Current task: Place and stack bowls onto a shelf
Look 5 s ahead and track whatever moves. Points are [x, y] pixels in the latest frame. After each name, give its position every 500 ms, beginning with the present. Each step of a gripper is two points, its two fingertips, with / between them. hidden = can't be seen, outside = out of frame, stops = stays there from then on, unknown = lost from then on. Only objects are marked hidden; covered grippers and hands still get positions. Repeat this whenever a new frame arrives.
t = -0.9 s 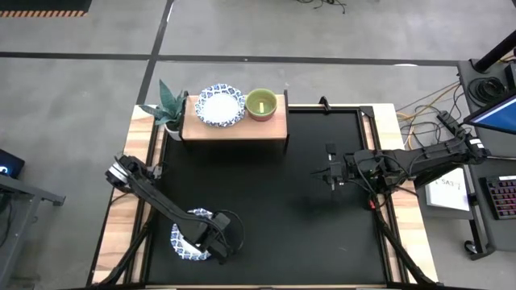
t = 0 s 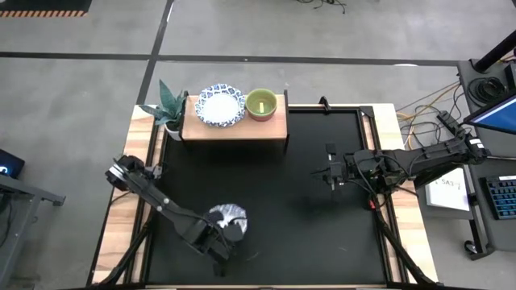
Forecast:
blue and white patterned bowl: [223, 225] [236, 167] [228, 105] [226, 104] [223, 104] stops
left gripper: [214, 231]/[209, 234] [222, 176]/[218, 179] [214, 116]/[211, 119] [212, 114]/[208, 118] [210, 113]/[205, 116] [207, 111]/[202, 114] [207, 130]/[204, 133] [207, 148]/[206, 151] [204, 160]/[204, 163] [202, 163]/[202, 167] [206, 167]/[206, 171]
right gripper: [310, 176]/[310, 172] [309, 176]/[309, 173] [309, 176]/[309, 173] [308, 176]/[308, 173] [308, 176]/[308, 173] [307, 176]/[307, 173] [316, 175]/[316, 172] [325, 175]/[325, 171] [333, 173]/[333, 169] [335, 175]/[335, 172] [329, 179]/[329, 176]

